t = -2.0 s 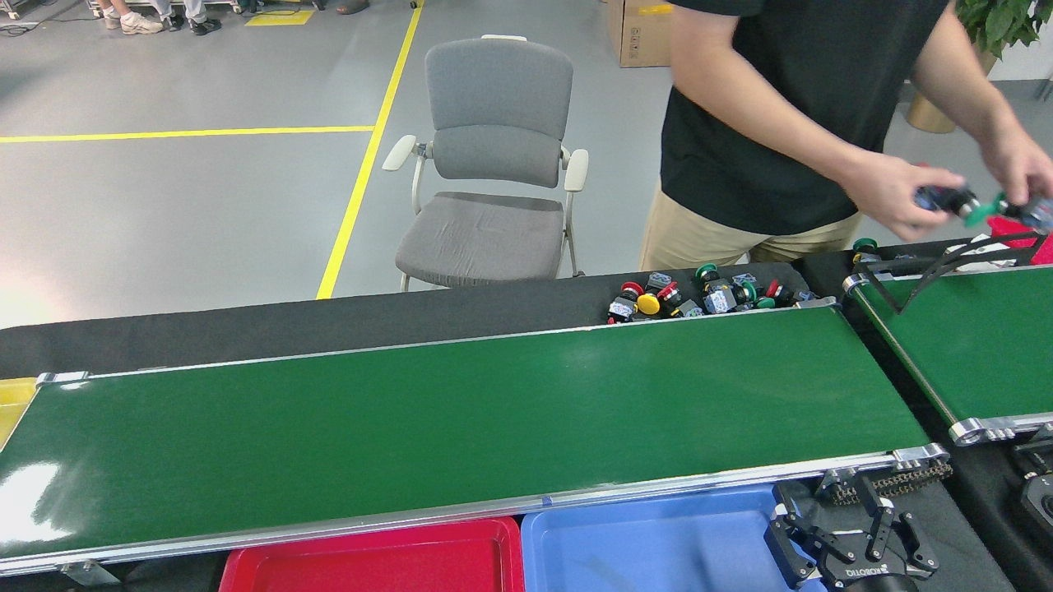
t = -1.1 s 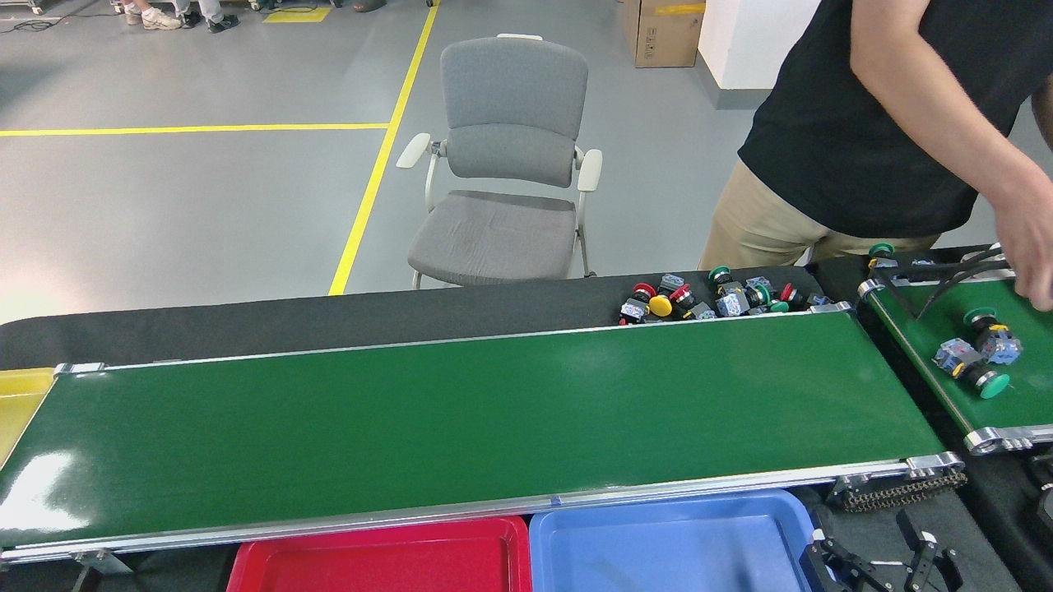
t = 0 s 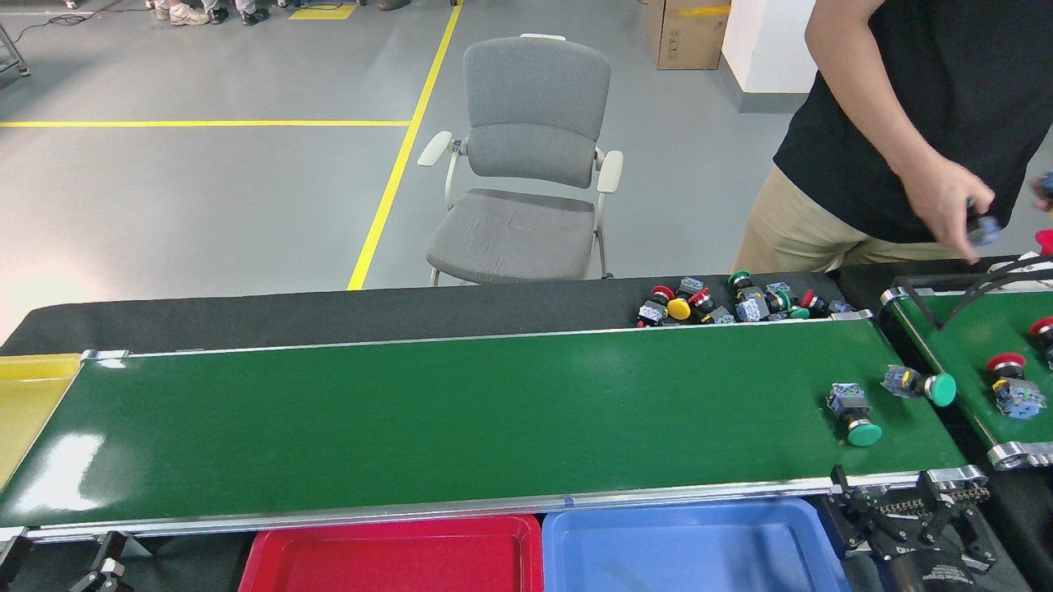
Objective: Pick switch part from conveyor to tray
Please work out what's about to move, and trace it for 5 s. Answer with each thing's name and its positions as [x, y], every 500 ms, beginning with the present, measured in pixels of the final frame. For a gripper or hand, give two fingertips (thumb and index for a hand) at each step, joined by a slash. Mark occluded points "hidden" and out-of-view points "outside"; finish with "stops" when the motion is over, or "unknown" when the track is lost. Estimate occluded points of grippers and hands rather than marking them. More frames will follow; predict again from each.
green push-button switch: [852, 413] [841, 427] [822, 426] [759, 421] [576, 512] [432, 557] [397, 558] stops
green push-button switch: [918, 385] [898, 428] [867, 426] [826, 425] [794, 429] [764, 433] [720, 432] [688, 433] [657, 433] [622, 424] [601, 411]
red push-button switch: [1015, 386] [947, 411] [897, 419] [859, 418] [825, 420] [796, 424] [753, 421] [721, 423] [686, 420] [646, 408] [595, 432]
red push-button switch: [1046, 340] [1042, 364] [1011, 367] [963, 378] [938, 390] [915, 396] [872, 391] [843, 395] [814, 396] [782, 396] [746, 396]
green push-button switch: hidden hidden hidden [1048, 388] [1029, 393] [977, 413] [924, 413] [895, 417] [866, 419] [833, 419] [795, 419]
yellow push-button switch: hidden hidden hidden hidden hidden [1050, 375] [1017, 374] [940, 392] [895, 398] [861, 398] [825, 397]
white circuit breaker: hidden hidden hidden hidden hidden hidden hidden [1048, 396] [1032, 399] [1000, 411] [958, 426]
green push-button switch: [747, 298] [770, 302] [776, 303] [773, 301] [780, 310] [815, 267] hidden hidden hidden hidden [1026, 419]
red push-button switch: [824, 306] [851, 314] [855, 314] [852, 314] [859, 314] [994, 247] hidden hidden hidden hidden hidden
green push-button switch: [786, 301] [813, 309] [818, 309] [814, 308] [818, 309] [791, 300] [772, 295] [780, 297] [783, 298] [778, 298] [768, 298]
yellow push-button switch: [684, 299] [708, 302] [711, 304] [708, 303] [711, 304] [718, 306] [708, 303] [715, 305] stops
red push-button switch: [711, 309] [734, 314] [739, 314] [735, 314] [738, 314] [744, 317] [734, 314] [742, 316] stops
red push-button switch: [655, 306] [678, 309] [681, 309] [679, 309] [682, 309] [688, 310] [678, 308] [686, 310] stops
human hand on the left: [984, 209]/[974, 261] outside [856, 240]/[844, 260] [839, 253]/[822, 273] [829, 287]/[800, 299] [841, 259]/[804, 274] outside outside [1038, 268]/[1048, 288] outside [786, 304]/[757, 296]
human hand on the right: [1035, 186]/[1042, 207] outside [1022, 286]/[1045, 283] outside [862, 293]/[847, 326] [991, 231]/[983, 258] outside outside outside outside outside
robot's left gripper: [32, 539]/[118, 537] [69, 508]/[150, 511] [67, 506]/[147, 507] [66, 508]/[146, 508] [65, 522]/[145, 525] [91, 508]/[168, 515] [72, 518]/[152, 524] [77, 516]/[156, 522] [80, 509]/[160, 516] [82, 505]/[161, 513] [92, 505]/[170, 514]
robot's right gripper: [923, 481]/[842, 473] [898, 443]/[825, 435] [839, 434]/[828, 434] [775, 426]/[768, 428] [625, 470]/[618, 477] [509, 521]/outside [872, 502]/[793, 498] [791, 486]/[715, 488] [706, 450]/[639, 460] [673, 416]/[610, 428] [604, 400]/[603, 400]

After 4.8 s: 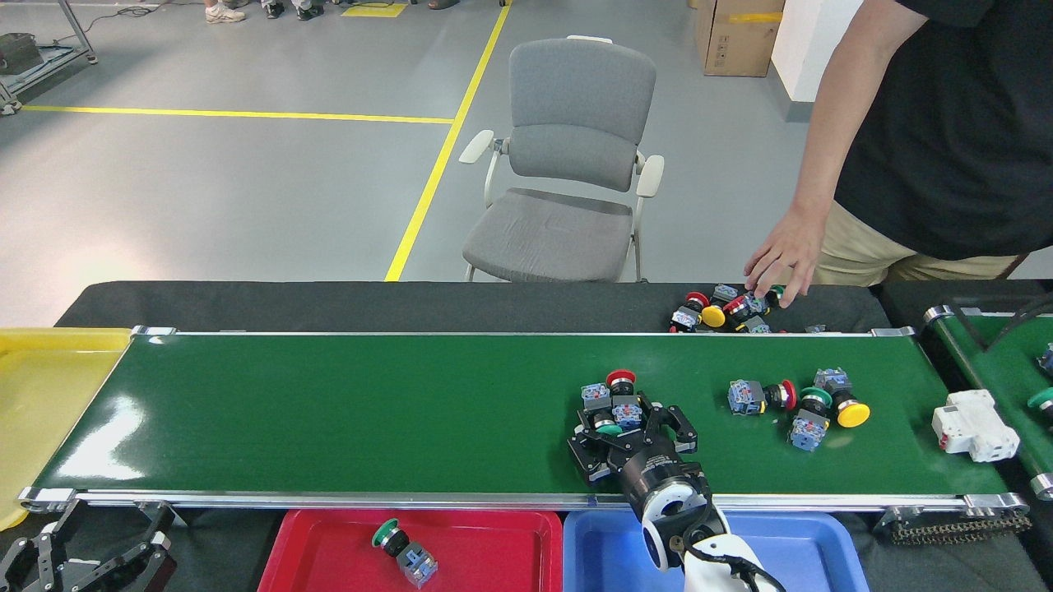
green push-button switch: [405, 554] [401, 554] [398, 554] [397, 556] [403, 554] [406, 551] [408, 551] [407, 551] [377, 565] stops
red push-button switch: [624, 400] [552, 481] [508, 553] [508, 557] [513, 557] [516, 556] [518, 556] [517, 556] [496, 558] stops
red push-button switch: [762, 396] [723, 395] [687, 395] [650, 395] [622, 396] [590, 395] [563, 395] [529, 395] [466, 398] [426, 400] [398, 398]
green push-button switch: [811, 419] [772, 417] [733, 416] [695, 416] [666, 419] [657, 408] [658, 400] [505, 516] [418, 571] stops
yellow push-button switch: [841, 398] [802, 396] [766, 395] [728, 393] [701, 396] [682, 388] [674, 372] [646, 373] [586, 372] [546, 373] [520, 373]
white circuit breaker: [974, 426] [935, 427] [896, 428] [858, 426] [829, 431] [798, 432] [767, 433] [730, 431] [666, 424] [623, 424] [593, 424]
green push-button switch: [1046, 411] [996, 430] [947, 446] [907, 444] [878, 449] [844, 451] [813, 453] [776, 453] [711, 442] [666, 441] [635, 442]
green push-button switch: [1048, 362] [1018, 365] [984, 370] [927, 385] [903, 390] [875, 391] [848, 393] [813, 392] [747, 381] [705, 380] [680, 381]
red push-button switch: hidden hidden [1025, 414] [937, 427] [910, 433] [878, 436] [848, 437] [811, 436] [744, 426] [702, 424] [672, 426]
green push-button switch: [768, 298] hidden hidden [1046, 398] [1024, 411] [937, 439] [904, 443] [865, 443] [798, 428] [755, 426] [724, 429]
white circuit breaker: hidden hidden hidden hidden hidden [1045, 398] [1024, 408] [985, 425] [909, 415] [865, 413] [838, 418]
yellow push-button switch: [719, 306] [713, 304] [708, 303] [704, 303] [721, 306] [754, 292] hidden hidden [999, 383] [920, 404] [889, 413]
red push-button switch: [745, 317] [743, 316] [740, 316] [735, 316] [754, 318] [933, 245] hidden hidden [1022, 363] [986, 365] [906, 383]
red push-button switch: [689, 311] [684, 310] [680, 309] [676, 309] [693, 314] [697, 313] [699, 312] [698, 312] [667, 306] [664, 312] [957, 218]
human hand on the left: [786, 304]/[757, 296] outside outside [747, 298]/[703, 306] [755, 306]/[731, 324] [763, 282]/[734, 302] outside [1022, 373]/[1035, 405] [780, 293]/[758, 302] [690, 318]/[638, 322] [969, 187]/[937, 248]
human hand on the right: outside outside outside [796, 286]/[795, 319] [821, 290]/[808, 315] [944, 234]/[948, 267] outside outside [953, 215]/[944, 230] [869, 217]/[864, 232] [966, 209]/[978, 237]
robot's left gripper: [92, 505]/[170, 514] [91, 508]/[169, 516] [86, 511]/[165, 518] [71, 519]/[153, 521] [76, 516]/[156, 518] [76, 513]/[157, 515] [77, 509]/[157, 512] [71, 504]/[152, 509] [151, 442]/[218, 472] [314, 404]/[367, 443] [338, 388]/[390, 416]
robot's right gripper: [611, 402]/[609, 403] [534, 458]/[486, 516] [571, 460]/[518, 510] [779, 506]/[706, 499] [716, 428]/[647, 428] [699, 405]/[647, 406] [666, 399]/[665, 399] [534, 453]/[473, 504] [621, 464]/[553, 497] [755, 500]/[678, 497] [692, 453]/[621, 456]

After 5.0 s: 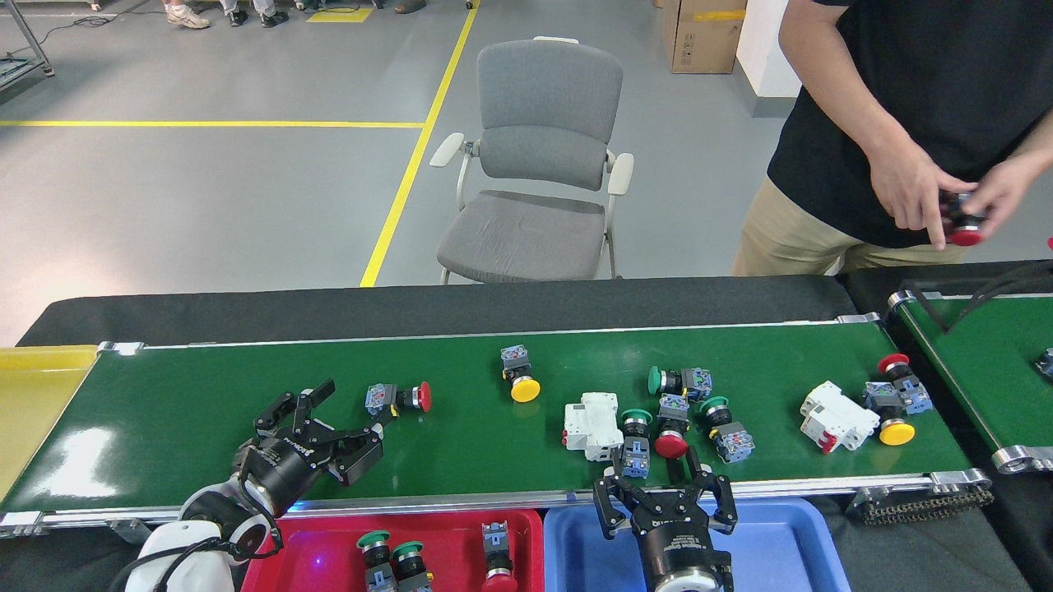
green push-button switch: [377, 564] [377, 564] [375, 564] [387, 560] [395, 559] stops
red push-button switch: [398, 398] [367, 400] [348, 398] [361, 512] [369, 581] hidden hidden hidden hidden hidden hidden
green push-button switch: [413, 572] [413, 572] [411, 572] [423, 569] [430, 568] stops
yellow push-button switch: [520, 373] [489, 375] [455, 377] [437, 376] [412, 375] [382, 374] [355, 373] [325, 371] [300, 369] [272, 367] [280, 350]
white circuit breaker: [592, 424] [552, 421] [516, 423] [493, 424] [465, 424] [432, 424] [401, 422] [371, 419] [367, 408] [345, 404] [331, 400]
green push-button switch: [635, 442] [618, 431] [604, 418] hidden hidden hidden hidden hidden hidden hidden hidden
green push-button switch: [680, 381] [653, 378] [620, 380] [600, 383] [576, 385] [546, 385] [516, 384] [484, 383] [456, 382] [423, 381] [388, 381]
red push-button switch: [671, 426] [654, 417] [652, 416] [630, 420] [602, 423] [570, 424] [539, 424] [504, 422] [475, 420] [440, 419] [403, 419]
green push-button switch: [724, 429] [704, 439] [685, 463] [661, 469] [630, 473] [603, 473] [583, 471] [551, 469] [512, 462] [475, 460] [436, 462]
white circuit breaker: [837, 418] [805, 418] [770, 418] [750, 425] [724, 431] [691, 433] [658, 431] [620, 423] [590, 407] [556, 399] [655, 418]
yellow push-button switch: [889, 413] [854, 414] [819, 414] [801, 423] [777, 428] [744, 430] [712, 429] [677, 420] [653, 392] [622, 376] [588, 373]
red push-button switch: [905, 383] [883, 386] [850, 386] [835, 397] [813, 404] [783, 405] [752, 406] [717, 404] [687, 403] [651, 402] [615, 401]
red push-button switch: [1048, 365] [1025, 374] [984, 375] [932, 405] [888, 424] [857, 427] [826, 427] [790, 426] [758, 424] [721, 423] [686, 423]
red push-button switch: hidden hidden hidden hidden [1015, 365] [989, 378] [952, 393] [921, 398] [890, 398] [854, 397] [819, 396]
red push-button switch: [961, 217] hidden hidden hidden hidden hidden hidden [1024, 400] [960, 414] [916, 415] [880, 414]
human hand on the left: [972, 186]/[941, 247] outside [861, 227]/[842, 250] [819, 220]/[803, 240] [819, 225]/[804, 243] [821, 216]/[808, 233] [778, 174]/[769, 189] [775, 160]/[770, 174] [788, 173]/[782, 184] stops
human hand on the right: [967, 209]/[979, 237] outside outside outside outside [951, 246]/[958, 256] [956, 225]/[956, 237] [965, 207]/[963, 225] [970, 204]/[974, 214] [965, 215]/[973, 227] [947, 208]/[943, 228]
robot's left gripper: [338, 388]/[390, 415] [335, 393]/[386, 415] [356, 397]/[369, 401] [381, 486]/[422, 531] [319, 530]/[372, 579] [204, 506]/[276, 522] [255, 406]/[320, 418] [273, 385]/[335, 396] [269, 377]/[330, 382] [269, 370]/[289, 369] [276, 352]/[285, 353]
robot's right gripper: [691, 453]/[621, 455] [632, 443]/[631, 443] [614, 438]/[613, 438] [533, 527]/[467, 583] [645, 487]/[573, 518] [798, 527]/[719, 523] [724, 476]/[655, 490] [652, 439]/[589, 462] [626, 403]/[567, 424] [546, 391]/[544, 392] [622, 399]/[620, 400]

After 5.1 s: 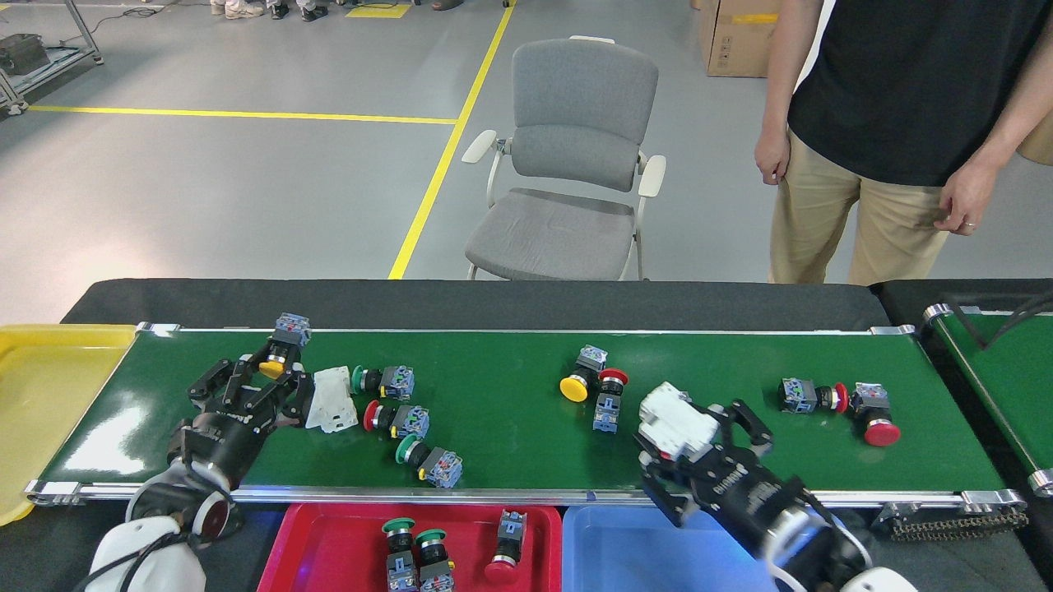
yellow push-button switch: [283, 347] [323, 555] [334, 588] stops
white circuit breaker: [329, 400] [297, 400] [261, 400] [227, 400] [193, 400] [177, 385] [184, 371] [260, 342] [326, 362] [515, 480] [639, 570]
green push-button switch: [382, 381] [355, 381] [320, 381] [288, 381] [254, 380] [236, 372] [232, 365] [264, 354] [230, 354] [191, 359] [165, 358]
red push-button switch: [397, 419] [366, 421] [330, 421] [295, 421] [261, 418] [254, 399] [233, 395] [223, 390] [203, 384] [162, 391] [134, 391]
green push-button switch: [429, 462] [396, 462] [358, 462] [321, 462] [282, 461] [251, 459] [219, 460] [196, 457] [166, 457] [123, 463] [93, 462]
white circuit breaker: [678, 423] [810, 577] hidden hidden hidden hidden hidden hidden hidden hidden hidden
yellow push-button switch: [582, 373] [555, 375] [523, 375] [489, 373] [453, 373] [419, 373] [387, 372] [371, 368] [337, 369] [297, 372] [269, 371]
red push-button switch: [609, 401] [580, 403] [546, 403] [510, 403] [473, 401] [436, 400] [402, 400] [384, 395] [348, 396] [307, 400] [277, 399]
red push-button switch: [680, 423] [651, 426] [615, 426] [578, 424] [539, 423] [502, 421] [466, 420] [445, 418] [409, 418] [368, 421] [338, 420]
red push-button switch: [813, 396] [789, 400] [753, 400] [718, 398] [679, 396] [637, 392] [602, 392] [582, 393] [547, 392] [508, 393] [477, 393]
red push-button switch: [874, 414] [848, 419] [814, 419] [777, 418] [738, 415] [706, 408] [662, 414] [535, 472] [480, 548] stops
human hand on the left: [782, 171]/[775, 184] [785, 178]/[773, 193] [785, 181]/[778, 197] [790, 182]/[783, 199] [787, 183]/[782, 199] [780, 183]/[775, 199] [779, 183]/[772, 198] [799, 186]/[793, 202] [796, 185]/[790, 202] stops
robot's left gripper: [285, 350]/[295, 352] [270, 516]/[326, 560] [166, 501]/[243, 512] [160, 438]/[230, 437] [153, 429]/[222, 422] [158, 403]/[218, 393] [162, 387]/[180, 384] [265, 356]/[279, 358] [291, 363]/[305, 366] [515, 465]/[529, 477] [578, 535]/outside
robot's right gripper: [661, 417]/[658, 420] [845, 522]/[793, 568] [898, 535]/[828, 523] [864, 458]/[791, 450] [797, 426]/[730, 426] [710, 394]/[700, 395] [671, 393]/[669, 394] [551, 441]/[495, 494] [561, 418]/[500, 467] [957, 486]/[869, 465] [1012, 509]/[927, 489]

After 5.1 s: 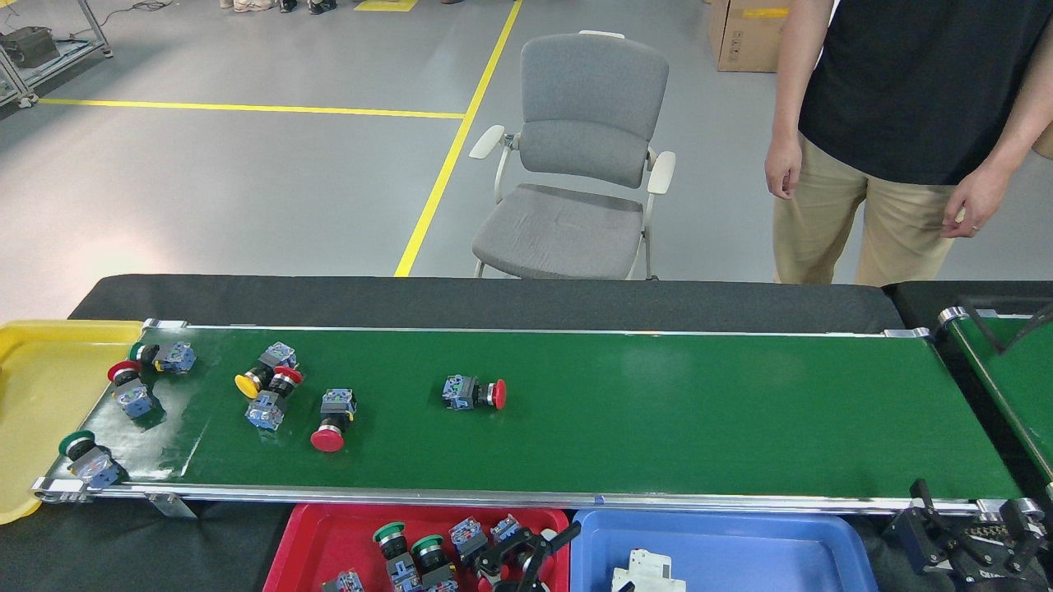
green push-button switch: [398, 557] [399, 557] [396, 558] [379, 564] [347, 575] [359, 571] [367, 569] [370, 567] [375, 566] [374, 566] [360, 572]
red push-button switch: [520, 548] [523, 549] [521, 549] [504, 550] [474, 554] [486, 553] [494, 553] [494, 553] [498, 554] [496, 554] [484, 557]
green push-button switch: [436, 567] [437, 567] [434, 568] [418, 573] [388, 582] [399, 579] [406, 577] [406, 577] [411, 577] [410, 577] [398, 583]
yellow push-button switch: [339, 587] [340, 587] [337, 587] [329, 589] hidden hidden [296, 590] [296, 590] hidden hidden hidden
white circuit breaker: [648, 581] [651, 581] [646, 580] [630, 576] [601, 571] [613, 573] [620, 576] [620, 576] [625, 577] [624, 577] [611, 576]
green push-button switch: [163, 357] [132, 356] [89, 374] [58, 388] hidden hidden hidden hidden hidden hidden hidden
red push-button switch: [132, 390] [100, 391] [52, 416] [30, 428] hidden [5, 444] [5, 444] [3, 444] [8, 441] [7, 442] hidden
green push-button switch: [90, 460] [51, 457] [22, 468] [5, 477] hidden hidden hidden hidden hidden hidden hidden
yellow push-button switch: [267, 370] [237, 368] [200, 368] [142, 383] [52, 416] [36, 410] [35, 414] [35, 414] [43, 409] [41, 409] [17, 424]
red push-button switch: [273, 398] [241, 396] [203, 398] [145, 414] [62, 446] [182, 480] [336, 569] [318, 576] [334, 584] [331, 584] [321, 588]
red push-button switch: [334, 419] [300, 417] [260, 419] [209, 426] [153, 433] hidden hidden hidden [288, 582] [287, 584] [271, 588]
red push-button switch: [474, 393] [441, 392] [403, 392] [349, 399] [273, 418] [252, 413] [227, 411] [192, 414] [165, 411] [132, 412] [75, 429]
red push-button switch: [479, 551] [481, 552] [477, 553] [462, 556] [431, 562] [443, 560] [451, 561] [451, 561] [454, 559] [453, 559] [440, 563]
human hand on the left: [795, 181]/[788, 197] [801, 184]/[793, 201] [795, 185]/[788, 201] [765, 180]/[758, 196] [708, 174]/[701, 189] [726, 177]/[719, 193] [735, 178]/[729, 194] [734, 178]/[727, 194] [725, 178]/[717, 193] [643, 182]/[636, 198] [570, 200]/[564, 216]
human hand on the right: [946, 220]/[943, 235] [952, 223]/[948, 238] [946, 222]/[942, 235] [913, 213]/[909, 226] [848, 196]/[848, 209] [869, 202]/[868, 216] [880, 206]/[879, 219] [877, 206]/[877, 220] [879, 211]/[874, 227] [763, 230]/[761, 249] [740, 248]/[743, 264]
robot's left gripper: [571, 527]/outside [150, 498]/[229, 504] [100, 448]/[173, 456] [122, 421]/[189, 422] [80, 441]/[101, 438] [148, 440]/[155, 440] [310, 571]/outside [290, 566]/outside [102, 555]/[185, 562] [110, 556]/[190, 568] [52, 572]/[138, 569]
robot's right gripper: [1012, 508]/[926, 488] [988, 488]/[905, 476] [934, 477]/[858, 478] [902, 463]/[829, 473] [821, 436]/[754, 455] [827, 443]/[761, 461] [848, 441]/[780, 455] [850, 443]/[781, 457] [849, 443]/[781, 456] [906, 498]/[829, 503] [907, 506]/[831, 506]

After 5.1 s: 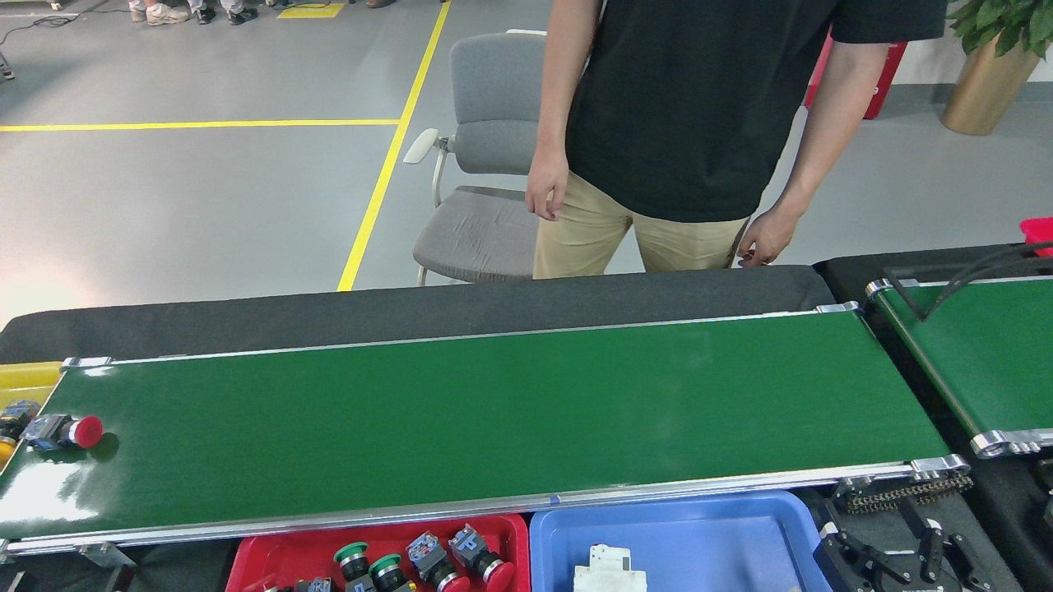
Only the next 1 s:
yellow push-button switch: [11, 428] [33, 414] [40, 409]
red push-button switch: [64, 433] [46, 421] [23, 441]
human hand on the left: [558, 204]/[551, 220] [461, 231]/[457, 246] [403, 242]/[403, 263]
human hand on the right: [740, 252]/[744, 266] [669, 243]/[672, 256] [594, 240]/[597, 253]
robot's left gripper: [37, 576]/[126, 571] [72, 545]/[155, 545] [95, 528]/[176, 530]

